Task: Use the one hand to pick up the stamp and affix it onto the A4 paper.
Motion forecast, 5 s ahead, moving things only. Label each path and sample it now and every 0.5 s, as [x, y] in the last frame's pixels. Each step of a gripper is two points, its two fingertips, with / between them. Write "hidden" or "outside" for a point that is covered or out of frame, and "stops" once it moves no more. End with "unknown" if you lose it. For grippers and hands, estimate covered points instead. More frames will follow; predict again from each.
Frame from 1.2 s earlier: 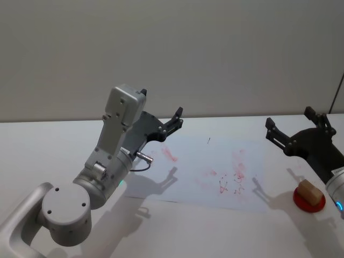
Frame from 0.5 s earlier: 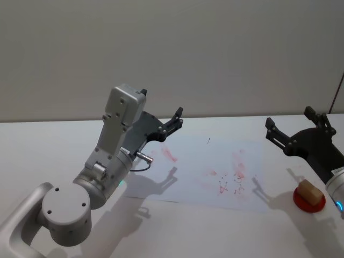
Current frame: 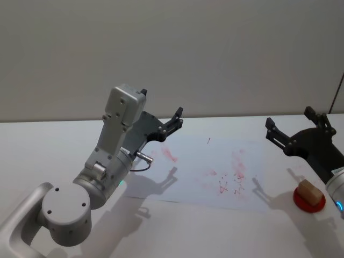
wooden stamp: [310, 193] [310, 193] [310, 193] [310, 193] [310, 193] [310, 193] [308, 194] [302, 191] [295, 185] [259, 172] [233, 176]
robot's right gripper: [268, 123]/[305, 112] [280, 131]/[316, 119] [296, 159]/[332, 147] [305, 184]/[339, 170] [302, 197]/[334, 181] [292, 202]/[322, 187] [295, 201]/[312, 191] [299, 199]/[307, 195] [289, 189]/[296, 186] [253, 173]/[259, 168] [226, 180]/[232, 175]

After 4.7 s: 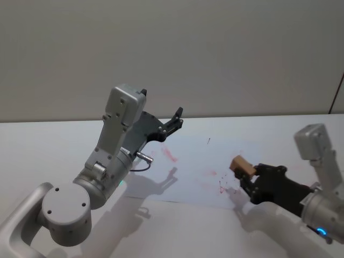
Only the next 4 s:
wooden stamp: [242, 168] [226, 181] [222, 187] [228, 184] [255, 164] [283, 145] [308, 167] [313, 180] [312, 188]
robot's right gripper: [237, 174]/[243, 169] [221, 186]/[227, 181] [218, 193]/[224, 189] [218, 194]/[224, 189] [227, 155]/[233, 151] [276, 150]/[283, 146] [305, 174]/[313, 170] [307, 185]/[315, 182] [308, 192]/[316, 189]

